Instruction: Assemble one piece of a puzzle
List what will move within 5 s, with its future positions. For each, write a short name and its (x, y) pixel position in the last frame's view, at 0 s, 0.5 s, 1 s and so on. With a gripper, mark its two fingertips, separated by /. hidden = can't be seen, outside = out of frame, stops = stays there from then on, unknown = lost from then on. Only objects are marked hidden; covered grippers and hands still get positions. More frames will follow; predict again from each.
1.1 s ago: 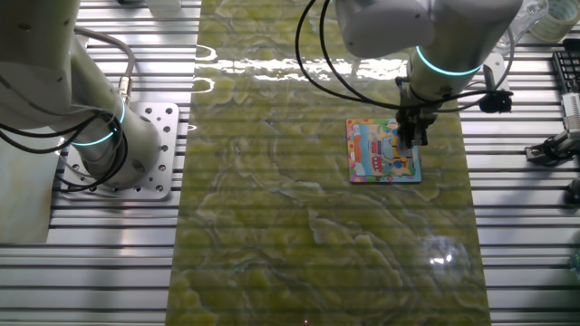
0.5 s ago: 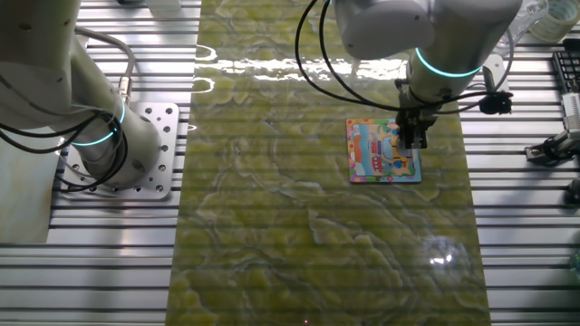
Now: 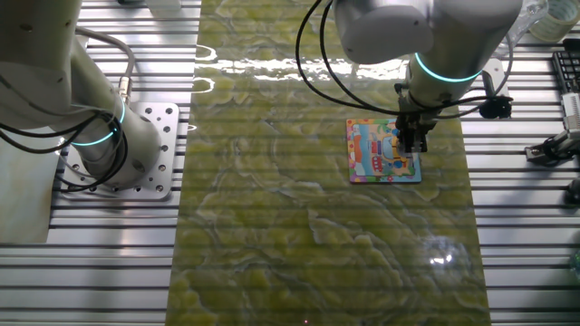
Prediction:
gripper: (402, 144)/(402, 144) (401, 145)/(401, 145) (401, 145)/(401, 145) (401, 147)/(401, 147) (398, 153)/(398, 153) (394, 155)/(394, 155) (401, 147)/(401, 147) (402, 143)/(402, 143) (402, 130)/(402, 130) (389, 120)/(389, 120) (377, 122)/(377, 122)

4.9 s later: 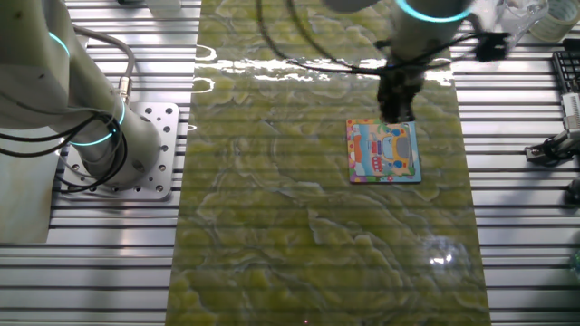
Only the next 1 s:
gripper: (380, 121)/(380, 121) (365, 129)/(365, 129) (364, 129)/(364, 129)

